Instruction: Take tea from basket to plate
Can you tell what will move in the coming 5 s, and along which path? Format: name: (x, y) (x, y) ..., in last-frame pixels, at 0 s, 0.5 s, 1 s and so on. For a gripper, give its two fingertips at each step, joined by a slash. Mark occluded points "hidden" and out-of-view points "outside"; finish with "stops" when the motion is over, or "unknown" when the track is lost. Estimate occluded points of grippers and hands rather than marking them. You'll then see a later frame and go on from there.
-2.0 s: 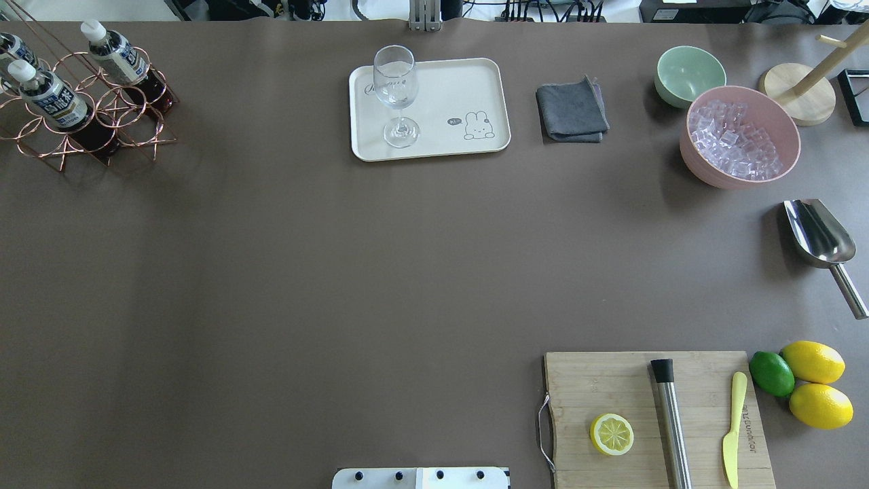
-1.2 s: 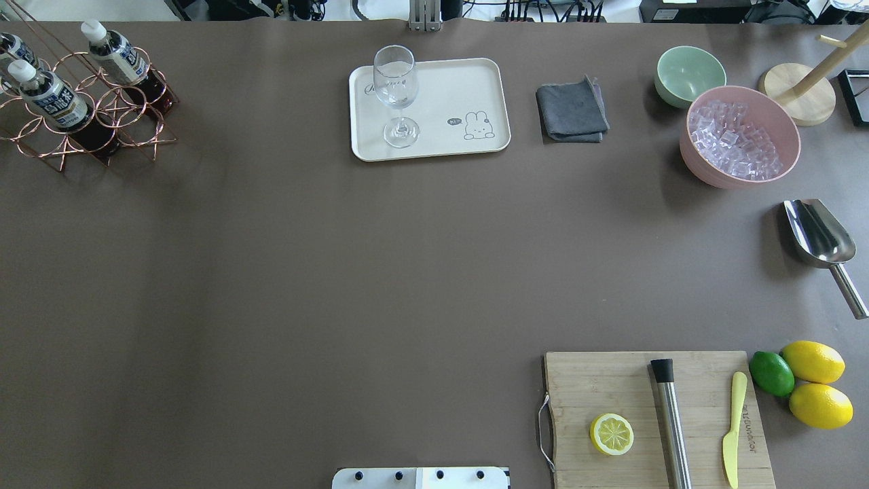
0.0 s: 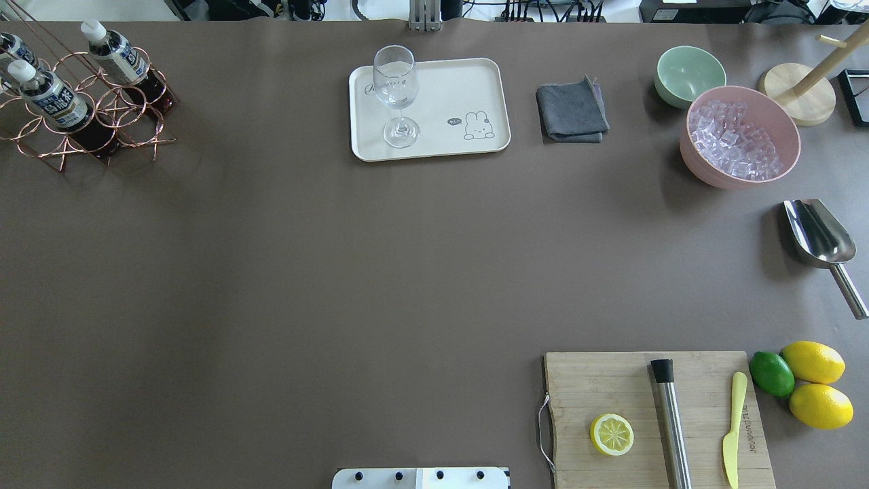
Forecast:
tea bottle with white cap: (130, 69) (130, 69) (130, 69) (130, 69) (130, 69) (130, 69) (130, 69) (130, 69) (126, 63) (117, 52) (112, 46)
tea bottle with white cap: (27, 75) (27, 75) (27, 75) (27, 75) (27, 75) (27, 75) (27, 75) (27, 75) (24, 78) (18, 84) (13, 93)

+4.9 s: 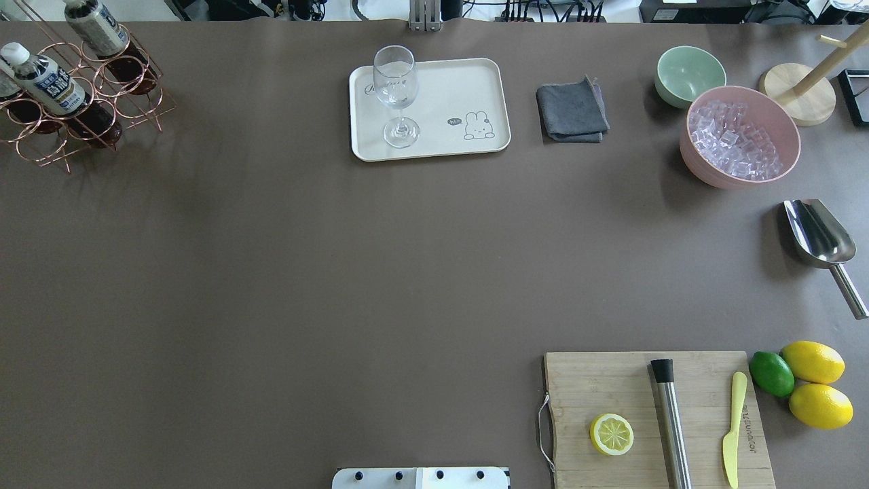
copper wire basket: (79, 90) (84, 105) (102, 80) (115, 97) (186, 148) (270, 192) (357, 227) (376, 245) (394, 264) (400, 262) (407, 261)
tea bottle with white cap: (110, 42) (124, 56) (155, 30) (167, 42) (243, 97) (323, 140) (400, 170) (426, 199) (452, 227) (458, 224) (463, 222)
tea bottle with white cap: (64, 96) (54, 109) (73, 79) (86, 96) (174, 161) (266, 213) (352, 247) (369, 267) (387, 287) (395, 284) (403, 281)
tea bottle with white cap: (14, 90) (11, 97) (25, 54) (27, 74) (105, 126) (192, 176) (279, 217) (305, 225) (330, 232) (338, 230) (346, 227)
robot's left gripper: outside outside outside outside outside/(65, 5) (185, 72)/(191, 89) (281, 109)/(287, 125) (353, 149)/(357, 165) (373, 163)/(375, 179) (402, 186)/(405, 203) (413, 197)/(416, 213)

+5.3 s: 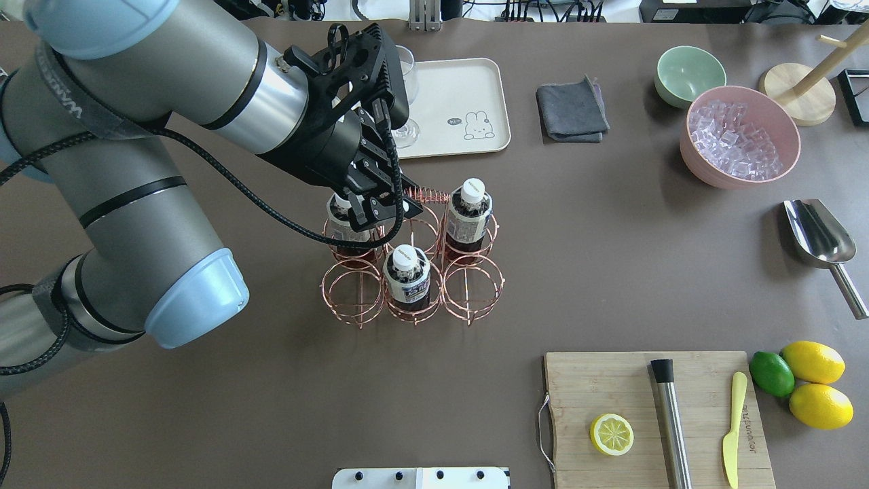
copper wire basket: (411, 261) (423, 260) (434, 260) (441, 260) (441, 260) (441, 260) (439, 263) (434, 277) stops
tea bottle with white cap: (467, 220) (478, 222) (489, 224) (496, 226) (497, 227) (497, 227) (496, 230) (487, 240) (480, 235) stops
tea bottle with white cap: (409, 280) (417, 280) (426, 280) (432, 280) (431, 279) (430, 279) (430, 284) (424, 298) stops
tea bottle with white cap: (352, 225) (364, 227) (376, 229) (384, 230) (384, 231) (384, 230) (382, 232) (373, 241) stops
robot's right gripper: outside outside outside outside (795, 174)/(860, 185) (710, 158)/(775, 182) (630, 178)/(691, 206) (554, 185)/(611, 215) (511, 184)/(566, 216) (482, 178)/(536, 211) (459, 183)/(509, 214)

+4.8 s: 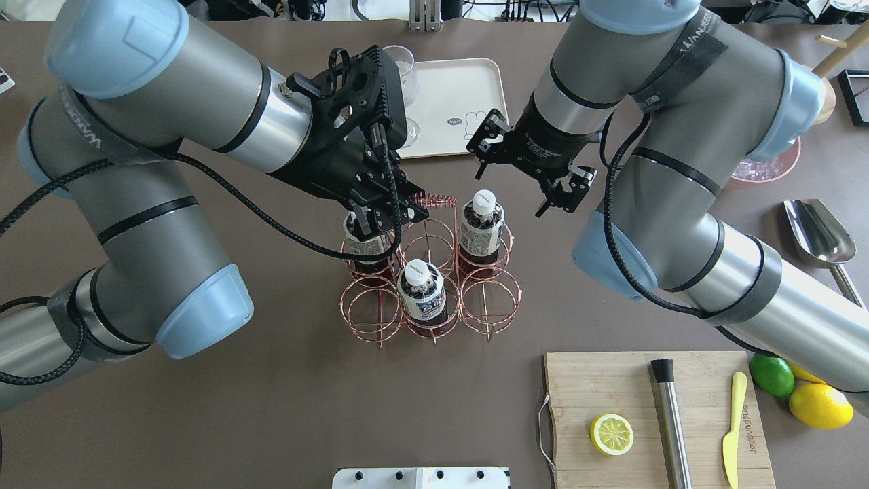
copper wire basket: (430, 273) (429, 273) (429, 273) (432, 271) (435, 269) (440, 260) (445, 251) (427, 237) (371, 198) (332, 161) (204, 85)
tea bottle with white cap: (481, 234) (479, 235) (481, 232) (489, 214) (498, 195) (501, 136) (503, 78) (504, 72) (495, 83) (490, 88) (490, 88)
tea bottle with white cap: (424, 295) (422, 297) (423, 297) (426, 295) (429, 293) (433, 286) (437, 278) (419, 263) (363, 226) (324, 186) (194, 102)
tea bottle with white cap: (367, 239) (367, 240) (367, 241) (367, 241) (367, 242) (373, 235) (379, 228) (359, 213) (302, 176) (256, 143) (122, 79)
robot's left gripper: (419, 203)/(421, 219) (419, 204)/(421, 220) (419, 203)/(421, 219) (419, 203)/(421, 219) (419, 203)/(421, 220) (420, 201)/(422, 217) (416, 187)/(418, 204) (360, 141)/(362, 157) (270, 66)/(272, 81) outside/(177, 10) outside
robot's right gripper: (463, 176)/(516, 209) (460, 201)/(505, 227) (482, 204)/(504, 218) (502, 178)/(523, 191) (517, 108)/(539, 124) (508, 50)/(530, 66) (505, 31)/(525, 42) (500, 41)/(519, 49) (487, 57)/(505, 64) (469, 55)/(507, 68) (512, 32)/(568, 52)

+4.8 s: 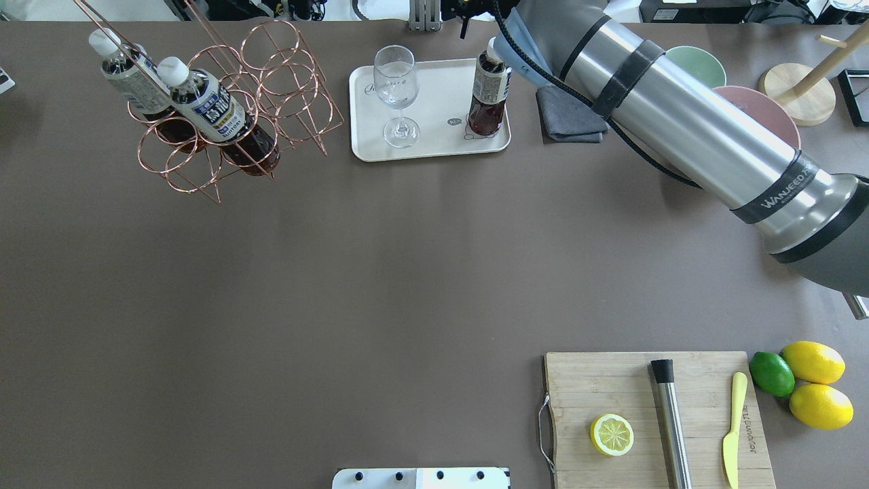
copper wire basket: (232, 96) (165, 68) (125, 52) (111, 55) (112, 66) (116, 77) (116, 85) (117, 87) (120, 91) stops
tea bottle with white cap: (221, 117) (158, 81) (119, 60) (98, 66) (93, 78) (95, 90) (94, 97) (96, 98) (102, 100) stops
tea bottle with white cap: (147, 91) (88, 62) (53, 45) (40, 39) (45, 41) (54, 50) (57, 54) (58, 56) (60, 62) stops
robot's right gripper: (472, 33)/(525, 52) (610, 75)/(670, 92) (798, 158)/(863, 166) outside outside outside outside outside stops

